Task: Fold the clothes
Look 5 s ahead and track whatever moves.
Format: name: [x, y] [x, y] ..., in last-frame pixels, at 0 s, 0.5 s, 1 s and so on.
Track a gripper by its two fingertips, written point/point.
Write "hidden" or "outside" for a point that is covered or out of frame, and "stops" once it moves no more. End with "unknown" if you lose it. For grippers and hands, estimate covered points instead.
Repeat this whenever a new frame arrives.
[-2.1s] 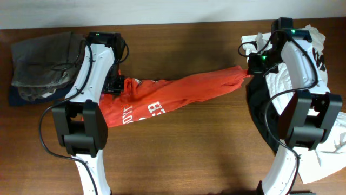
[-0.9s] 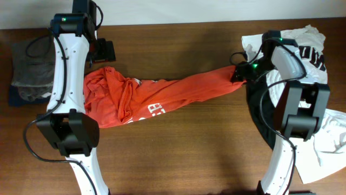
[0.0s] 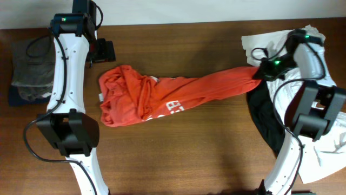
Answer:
red T-shirt with white lettering: [164, 94] [161, 95] [156, 96] [154, 96] [152, 96] [151, 96] [151, 96] [151, 96] [151, 96] [151, 96] [148, 95]
robot's left gripper: [81, 64]/[109, 59] [81, 63]/[109, 58] [81, 61]/[109, 57] [81, 61]/[109, 56] [81, 60]/[109, 56] [81, 60]/[109, 56] [83, 63]/[111, 58] [92, 88]/[117, 84] [105, 101]/[125, 99] [109, 100]/[117, 99] [111, 98]/[112, 98]
robot's right gripper: [253, 78]/[254, 78] [234, 73]/[234, 73] [191, 86]/[191, 86] [177, 90]/[177, 90] [161, 91]/[163, 90] [157, 97]/[168, 90] [168, 88]/[177, 82] [189, 81]/[199, 77] [195, 78]/[205, 75] [196, 79]/[205, 76] [197, 81]/[206, 78]

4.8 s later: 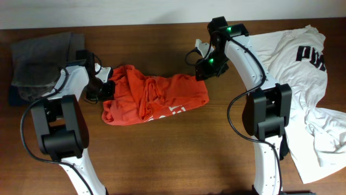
red T-shirt with white lettering: [151, 96] [144, 94] [136, 91] [137, 88] [150, 86] [160, 88] [162, 89] [160, 89] [159, 89] stops
robot's left gripper: [113, 99]/[113, 99] [99, 85]/[99, 84] [96, 80]/[96, 80] [101, 63]/[102, 63] [148, 62]/[149, 62] [171, 71]/[171, 71] [171, 72]/[171, 73] [180, 68]/[201, 80] [128, 31]/[155, 35] [69, 39]/[96, 32] [69, 41]/[96, 33]
robot's right gripper: [197, 79]/[206, 76] [198, 81]/[199, 81] [181, 84]/[181, 84] [179, 94]/[179, 94] [174, 95]/[174, 95] [174, 94]/[174, 94] [200, 61]/[200, 61] [219, 47]/[220, 47] [208, 60]/[208, 60] [163, 79]/[170, 72] [150, 94]/[156, 85]

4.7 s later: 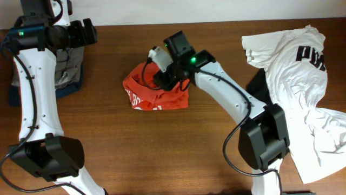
red T-shirt with white lettering: [157, 88] [157, 88] [157, 88] [165, 89] [174, 91] [176, 91] [176, 91] [176, 91] [176, 92] [176, 92] [181, 87]
robot's right gripper: [154, 83]/[161, 75] [153, 97]/[158, 88] [159, 95]/[159, 94] [184, 82]/[184, 82] [203, 105]/[206, 104] [195, 71]/[207, 67] [167, 82]/[175, 80] [168, 76]/[176, 76] [168, 78]/[177, 78] [176, 75]/[176, 75] [188, 64]/[188, 64]

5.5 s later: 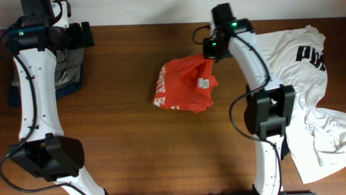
red T-shirt with white lettering: [186, 83] [189, 81] [190, 81] [190, 81] [190, 81] [190, 81] [185, 77] [163, 55] [107, 23] [49, 20] [17, 20]
robot's left gripper: [63, 42]/[91, 36] [63, 42]/[92, 37] [133, 44]/[157, 53] [191, 66]/[210, 84] [196, 78]/[215, 93] [193, 85]/[210, 97] [197, 88]/[198, 88] [165, 49]/[168, 51] [103, 18]/[107, 19] [38, 22]/[43, 23] [15, 17]/[19, 19]
robot's right gripper: [211, 55]/[211, 55] [208, 66]/[229, 68] [237, 56]/[257, 65] [252, 57]/[272, 68] [254, 58]/[274, 69] [254, 59]/[274, 69] [254, 59]/[274, 69] [254, 59]/[274, 69] [253, 62]/[274, 72] [249, 64]/[270, 74] [234, 66]/[256, 74]

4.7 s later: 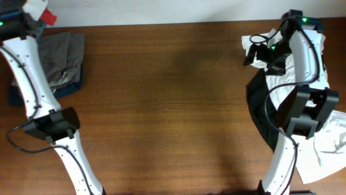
red T-shirt with white lettering: [26, 22] [11, 19] [12, 37] [27, 48] [41, 48] [41, 48] [44, 50] stops
robot's left gripper: [25, 24]/[30, 26] [6, 19]/[11, 21] [8, 34]/[13, 35] [53, 56]/[56, 57] [72, 47]/[93, 59] [52, 25]/[80, 32] [7, 36]/[34, 29] [31, 52]/[55, 46] [30, 55]/[54, 49] [11, 41]/[40, 35] [45, 21]/[75, 22]
robot's right gripper: [243, 64]/[264, 74] [231, 66]/[253, 74] [230, 66]/[252, 73] [230, 66]/[252, 73] [230, 66]/[252, 73] [230, 65]/[252, 72] [230, 65]/[252, 72] [230, 65]/[252, 71] [230, 65]/[252, 72] [232, 54]/[254, 61] [263, 14]/[295, 17]

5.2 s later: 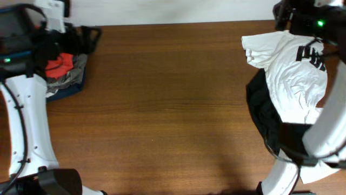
robot's left gripper: [75, 29]/[101, 32] [87, 31]/[112, 36] [87, 31]/[112, 36] [87, 31]/[112, 36] [86, 32]/[112, 36] [86, 32]/[112, 36] [86, 32]/[112, 36] [86, 32]/[112, 36] [76, 42]/[101, 43] [76, 28]/[104, 32] [70, 6]/[106, 6]
robot's right gripper: [274, 10]/[309, 14] [316, 43]/outside [335, 64]/outside [320, 59]/outside [266, 92]/[300, 93] [251, 114]/[280, 115] [250, 117]/[279, 118] stops

